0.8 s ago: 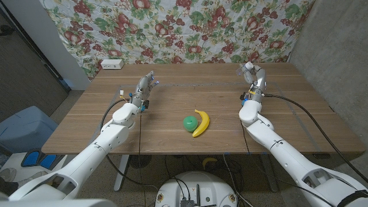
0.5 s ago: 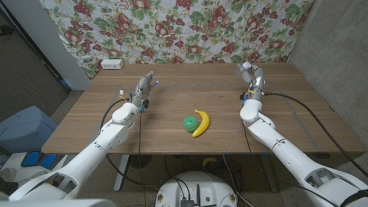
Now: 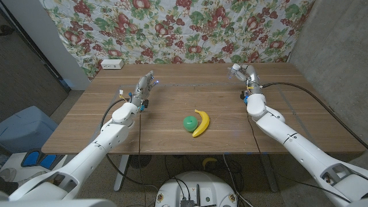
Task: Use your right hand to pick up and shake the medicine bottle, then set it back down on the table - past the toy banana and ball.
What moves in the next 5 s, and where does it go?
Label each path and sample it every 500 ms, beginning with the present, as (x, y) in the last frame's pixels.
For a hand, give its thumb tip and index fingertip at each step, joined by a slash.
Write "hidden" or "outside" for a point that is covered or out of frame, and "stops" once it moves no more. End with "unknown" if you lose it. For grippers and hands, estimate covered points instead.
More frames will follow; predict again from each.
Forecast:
clear medicine bottle with white cap: (233, 72) (230, 74) (228, 75) (227, 77) (227, 79) (226, 81) (226, 83) (226, 86) stops
right robot hand: (232, 70)/(236, 67) (229, 72)/(234, 69) (226, 74)/(231, 70) (224, 76)/(230, 72) (223, 78)/(229, 73) (223, 81)/(229, 75) (223, 83)/(229, 78) (223, 85)/(229, 80) stops

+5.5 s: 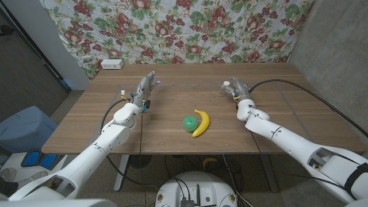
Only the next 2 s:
right robot hand: (222, 86)/(231, 78) (222, 79)/(231, 76) (227, 78)/(231, 72) (234, 79)/(231, 67) (233, 77)/(235, 64)

